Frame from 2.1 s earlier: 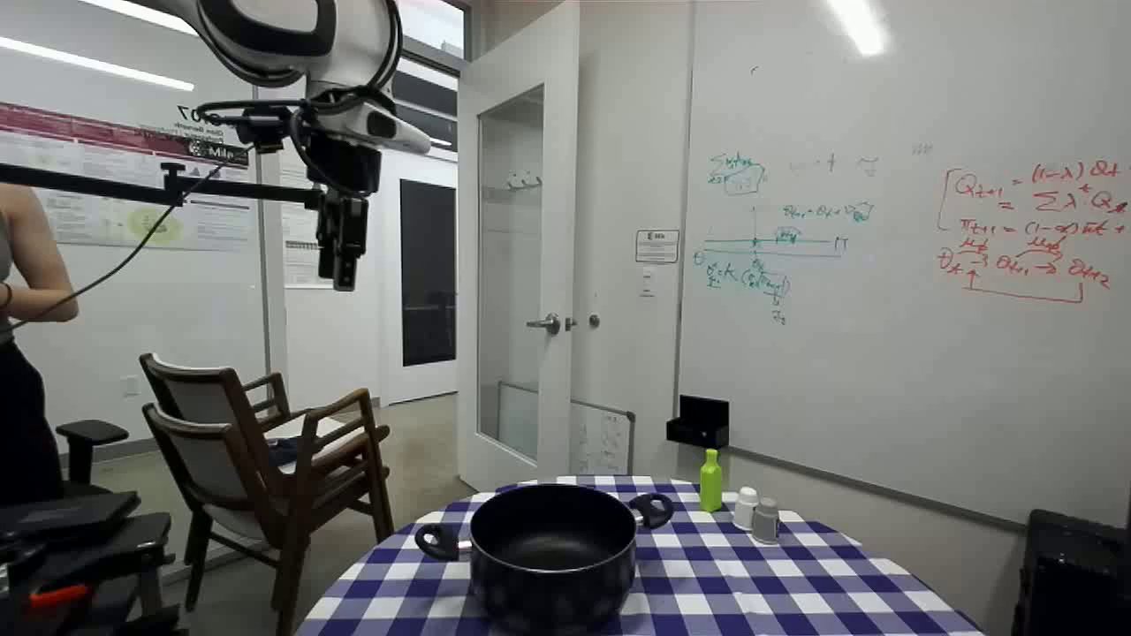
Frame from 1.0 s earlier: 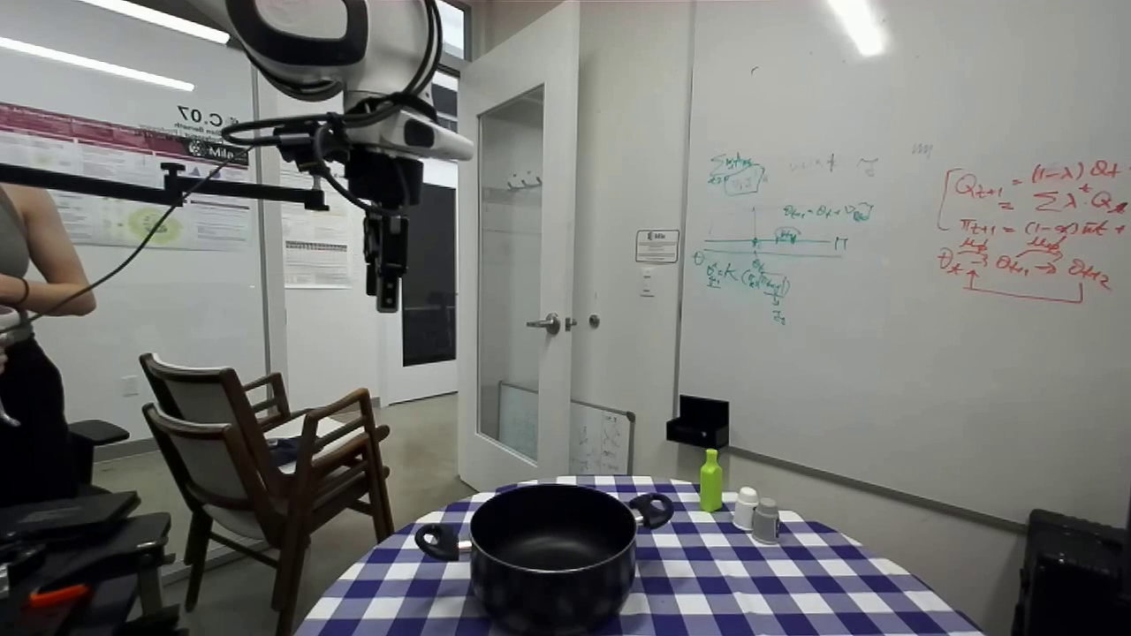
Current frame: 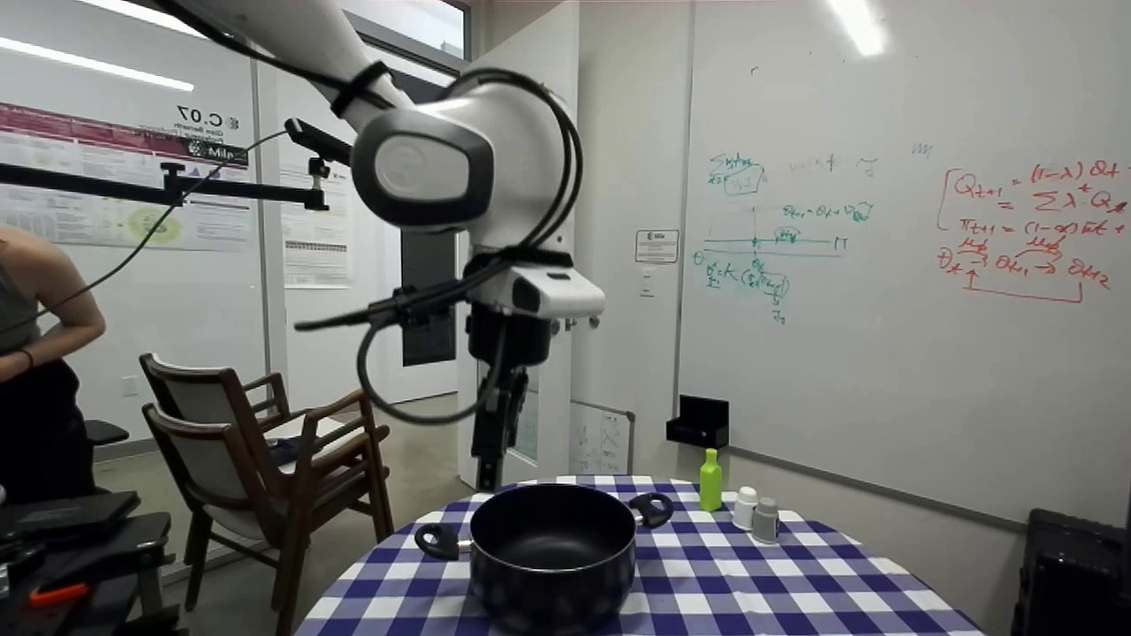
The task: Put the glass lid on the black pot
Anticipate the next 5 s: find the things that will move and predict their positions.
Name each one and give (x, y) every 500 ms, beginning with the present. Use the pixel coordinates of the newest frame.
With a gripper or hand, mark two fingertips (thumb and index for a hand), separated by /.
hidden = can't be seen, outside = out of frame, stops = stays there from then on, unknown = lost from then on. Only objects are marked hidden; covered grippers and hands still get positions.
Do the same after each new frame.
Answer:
gripper: (488, 491)/(504, 450) (528, 633)/(548, 569) outside/(586, 619) outside outside outside outside outside outside outside outside

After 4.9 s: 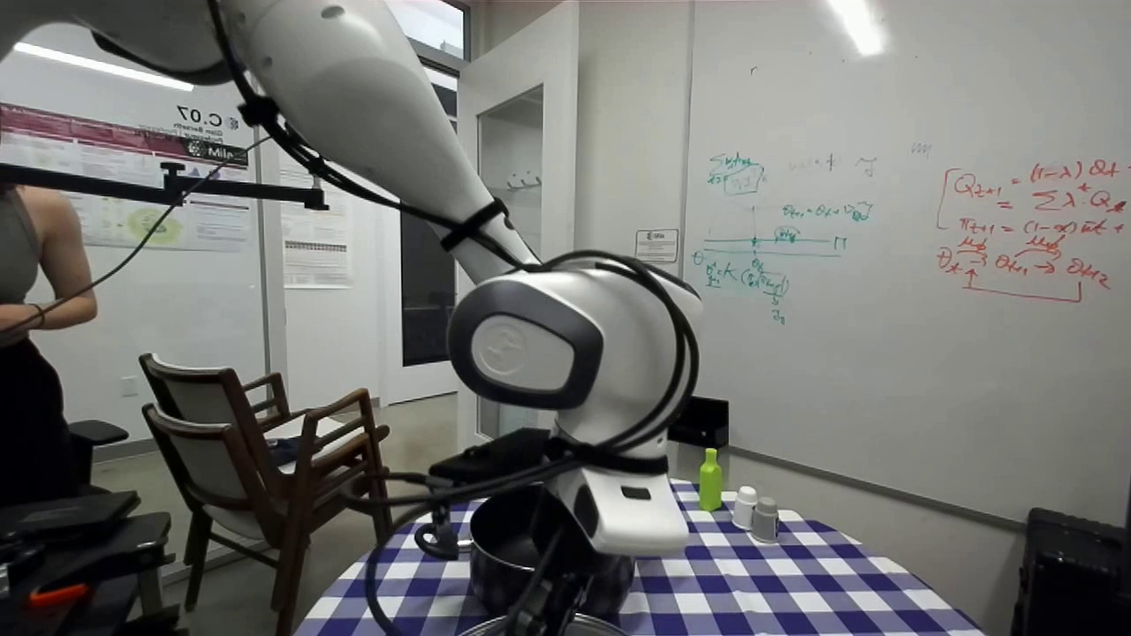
glass lid with black knob: (539, 634) (522, 538) (543, 428) (569, 419) (573, 466) (552, 483) (549, 499) (552, 510) (555, 518) stops
human hand on the left: outside (120, 350)/(129, 362) (157, 387)/(168, 394) (159, 420)/(166, 428) (126, 434)/(133, 441) (103, 441)/(116, 444) (95, 448)/(109, 452) (93, 453)/(108, 456) (93, 456)/(108, 460) stops
human hand on the right: outside (53, 295)/(23, 307) (73, 316)/(44, 331) (78, 342)/(48, 358) (69, 355)/(36, 372) (63, 358)/(29, 377) (58, 360)/(23, 381) stops
gripper: outside (489, 549)/(515, 530) (538, 364)/(544, 360) (580, 393)/(575, 386) (578, 448)/(571, 437) (556, 466)/(551, 454) (548, 482)/(544, 469) (558, 494)/(554, 481) stops

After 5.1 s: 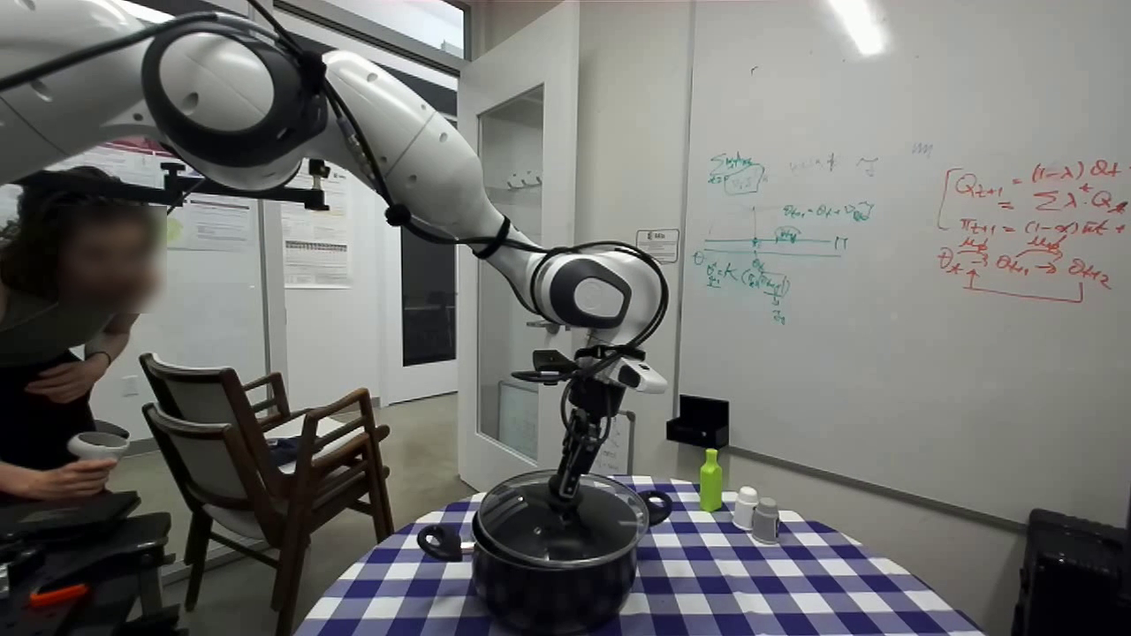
human hand on the left: (99, 459)/(115, 463) (88, 457)/(104, 460) (76, 452)/(92, 456) (80, 454)/(96, 457) (85, 452)/(101, 456) (87, 452)/(103, 456) (90, 452)/(106, 456) (91, 452)/(107, 455) (88, 449)/(103, 451) (81, 426)/(104, 435) outside
human hand on the right: (58, 364)/(26, 389) (56, 364)/(22, 389) (53, 364)/(19, 389) (55, 366)/(21, 390) (55, 366)/(21, 390) (55, 366)/(21, 390) (55, 366)/(21, 390) (55, 365)/(21, 390) (55, 363)/(21, 387) (57, 342)/(26, 359) outside
gripper: (566, 498)/(562, 485) (567, 497)/(563, 483) (561, 498)/(558, 485) (552, 501)/(549, 487) (553, 501)/(550, 488) (553, 504)/(552, 493) (553, 504)/(551, 493) (556, 500)/(555, 489) (558, 499)/(555, 486) (566, 487)/(562, 468) (568, 480)/(563, 461)

